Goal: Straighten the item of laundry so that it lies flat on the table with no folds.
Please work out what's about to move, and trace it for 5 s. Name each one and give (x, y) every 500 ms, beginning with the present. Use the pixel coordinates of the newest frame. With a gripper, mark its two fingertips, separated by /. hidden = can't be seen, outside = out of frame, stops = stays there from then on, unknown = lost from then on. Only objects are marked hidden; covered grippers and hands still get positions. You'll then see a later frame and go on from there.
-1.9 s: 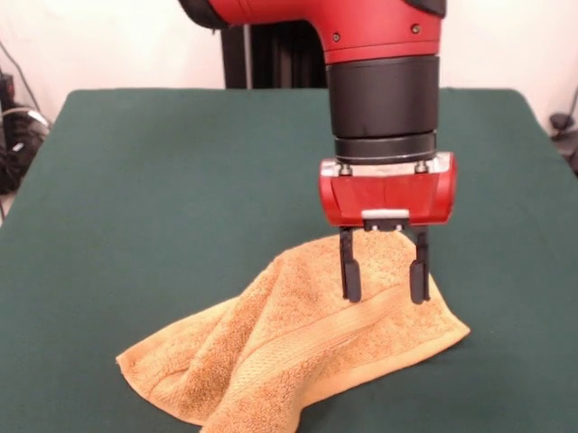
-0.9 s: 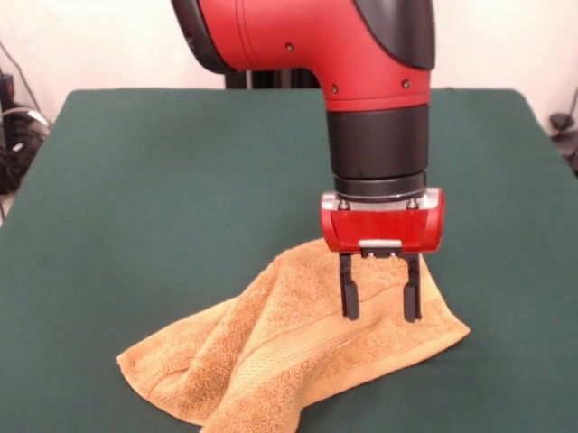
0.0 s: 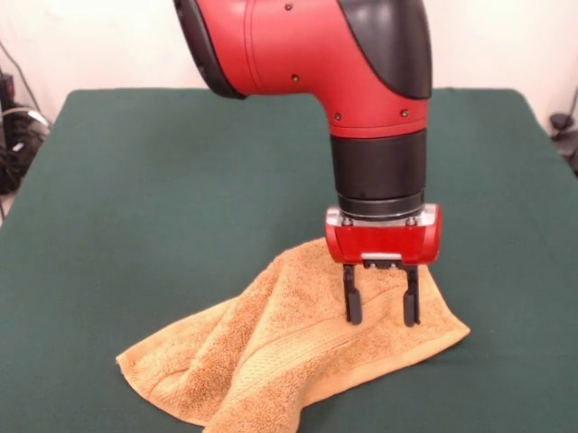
gripper: (407, 324)/(365, 322) (420, 311)/(379, 309) (410, 293)/(370, 291) (403, 306)/(364, 303) (402, 309)/(363, 306) (402, 310)/(362, 307) (396, 327)/(356, 323) (396, 331)/(356, 328) (396, 331)/(357, 328) (397, 323)/(357, 319) (396, 305)/(352, 301)

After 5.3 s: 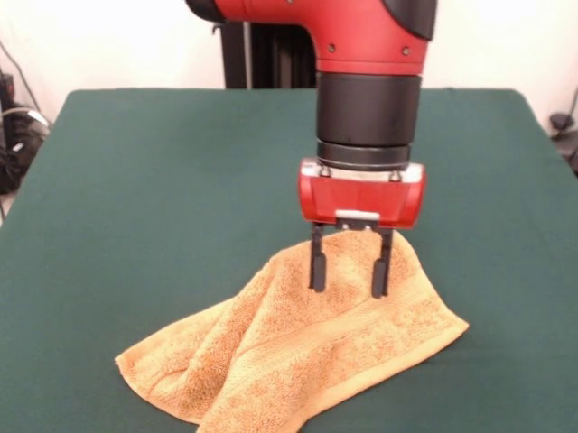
orange towel: (299, 335) (299, 335) (299, 335) (299, 335) (299, 335) (300, 338) (302, 340) (302, 341) (302, 340) (304, 341) (308, 346)
gripper: (376, 295)/(330, 290) (350, 292)/(305, 286) (385, 282)/(340, 276) (447, 266)/(402, 262) (421, 301)/(378, 295) (400, 342)/(361, 335) (376, 347)/(376, 347) (377, 348)/(377, 348) (397, 350)/(374, 346) (416, 350)/(375, 344) (420, 365)/(378, 359)

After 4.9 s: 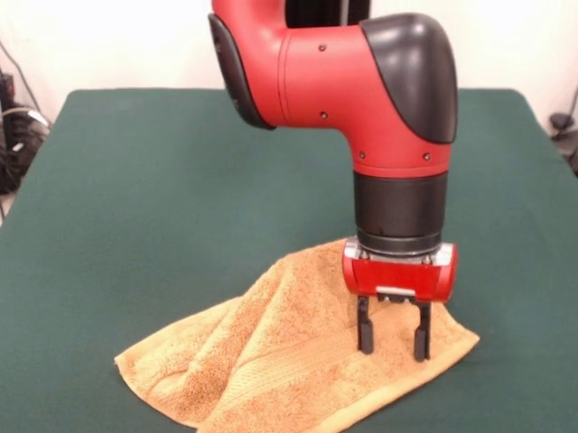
orange towel: (305, 345) (317, 354) (317, 354) (317, 354) (316, 354) (316, 355) (318, 363) (323, 372) (324, 374) (327, 374) (330, 375)
gripper: (417, 357)/(376, 351) (435, 378)/(392, 370) (418, 367)/(418, 367) (418, 369)/(418, 369) (413, 368)/(411, 368) (428, 378)/(385, 370) (433, 387)/(389, 379) (434, 416)/(407, 411) (420, 419)/(420, 419) (428, 411)/(428, 411) (450, 415)/(448, 414)

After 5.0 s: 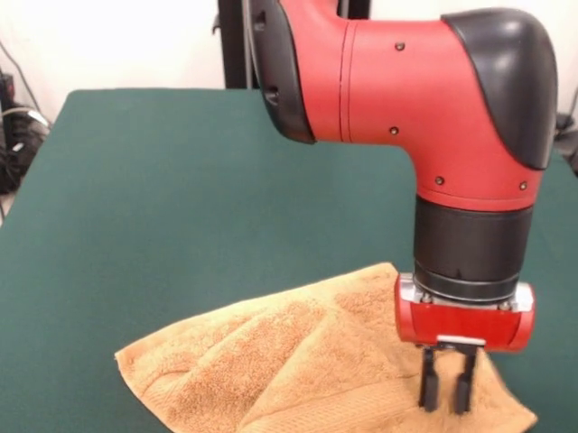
gripper: (448, 413)/(448, 413) (489, 428)/(434, 420) (493, 410)/(437, 402) (501, 301)/(439, 294) (473, 164)/(408, 160) (340, 129)/(289, 122) (322, 155)/(277, 148) (355, 195)/(312, 190) (383, 230)/(342, 227) (371, 261)/(334, 259) (379, 269)/(344, 268)

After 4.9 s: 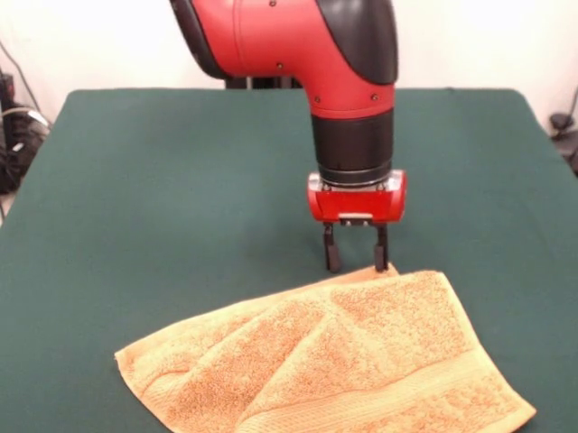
orange towel: (330, 376) (330, 376) (330, 376) (330, 376) (328, 377) (326, 380) (323, 383) (324, 379) (329, 347) (322, 286) (308, 252)
gripper: (379, 269)/(343, 268) (411, 261)/(374, 260) (447, 244)/(409, 242) (398, 264)/(361, 258) (360, 286)/(325, 278) (359, 294)/(324, 287) (346, 304)/(345, 304) (345, 306)/(344, 306) (346, 211)/(345, 211) (329, 86)/(328, 86) (310, 61)/(310, 61)

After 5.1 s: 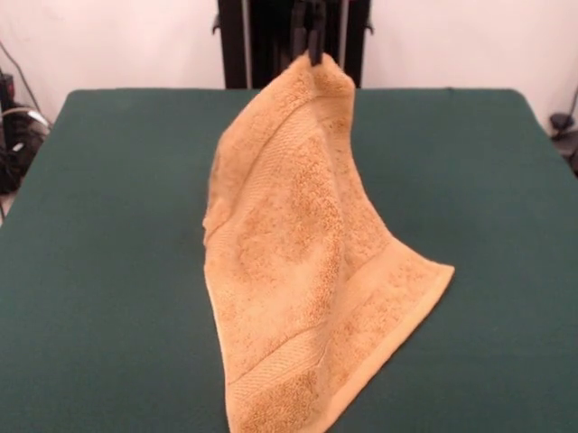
orange towel: (306, 248) (303, 289) (303, 289) (303, 289) (303, 289) (303, 289) (303, 289) (303, 289) (301, 288) (297, 288) (294, 292)
gripper: (310, 64)/(305, 63) (317, 67)/(284, 61) (343, 65)/(309, 59) (368, 91)/(331, 85) (270, 186)/(235, 176) (256, 239)/(223, 228) (281, 271)/(247, 261) (277, 295)/(244, 285) (273, 311)/(239, 301) (269, 328)/(235, 318) (241, 335)/(241, 335)

